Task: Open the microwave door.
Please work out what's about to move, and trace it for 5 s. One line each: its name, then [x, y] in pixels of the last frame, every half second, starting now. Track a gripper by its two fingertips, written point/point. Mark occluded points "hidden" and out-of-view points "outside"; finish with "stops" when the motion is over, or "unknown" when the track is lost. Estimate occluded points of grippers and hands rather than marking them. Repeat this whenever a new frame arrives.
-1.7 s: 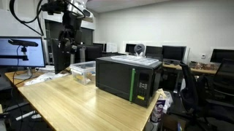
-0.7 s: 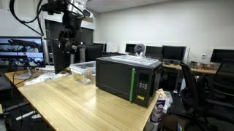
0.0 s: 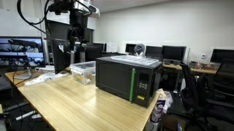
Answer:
gripper: [82, 52]/[72, 51] [100, 53]/[90, 52] [111, 57]/[100, 57] [122, 65]/[111, 64] [127, 70]/[116, 68] [131, 69]/[119, 68] [133, 73]/[121, 72] [133, 75]/[120, 72] [137, 72]/[124, 70] [138, 75]/[126, 73] [136, 76]/[130, 75]

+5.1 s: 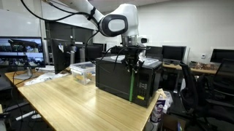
black microwave door with green handle: [116, 79] [116, 79] [116, 80] [116, 80] [115, 81] [112, 82] [110, 83] stops
gripper: [135, 76]/[131, 75] [135, 76]/[132, 76] [135, 76]/[132, 76] [135, 76]/[132, 76] [129, 79]/[126, 78] [123, 80]/[121, 79] [116, 81]/[114, 80] [114, 81]/[111, 80] [113, 63]/[101, 63] [115, 59]/[99, 60] [116, 65]/[99, 64]

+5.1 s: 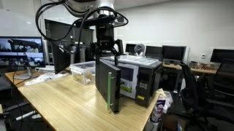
black microwave door with green handle: [108, 84] [108, 84] [108, 84] [108, 84] [108, 84] [109, 84] [109, 84] [109, 84] [109, 84] [107, 85] [104, 86]
gripper: [116, 66]/[99, 65] [123, 66]/[106, 66] [123, 65]/[106, 65] [120, 67]/[102, 66] [119, 67]/[101, 66] [119, 69]/[102, 68] [120, 66]/[103, 66] [121, 71]/[104, 71] [120, 73]/[110, 73] [116, 73]/[109, 73] [110, 74]/[103, 75]

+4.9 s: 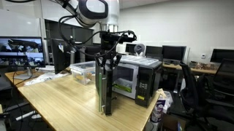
black microwave door with green handle: [104, 86] [102, 86] [100, 87] [97, 87] [94, 87] stops
gripper: [111, 74]/[104, 75] [108, 74]/[101, 75] [105, 75]/[90, 76] [102, 75]/[84, 75] [97, 75]/[80, 75] [96, 62]/[78, 62] [93, 58]/[76, 58] [93, 64]/[75, 63] [94, 66]/[76, 65] [97, 64]/[79, 63] [100, 67]/[83, 67]

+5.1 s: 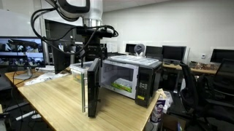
black microwave door with green handle: [93, 87] [93, 87] [92, 87] [87, 86] [84, 86] [80, 85] [76, 85] [74, 84] [73, 83] stops
gripper: [101, 67]/[83, 67] [100, 67]/[83, 67] [97, 67]/[80, 67] [92, 67]/[76, 67] [88, 67]/[72, 66] [85, 68]/[68, 67] [80, 69]/[63, 68] [78, 64]/[62, 63] [77, 62]/[60, 61] [75, 62]/[58, 61] [71, 60]/[54, 58]

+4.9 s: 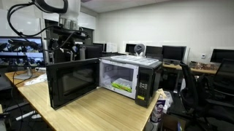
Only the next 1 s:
gripper: [72, 60]/[55, 58] [69, 57]/[53, 54] [69, 57]/[53, 54]

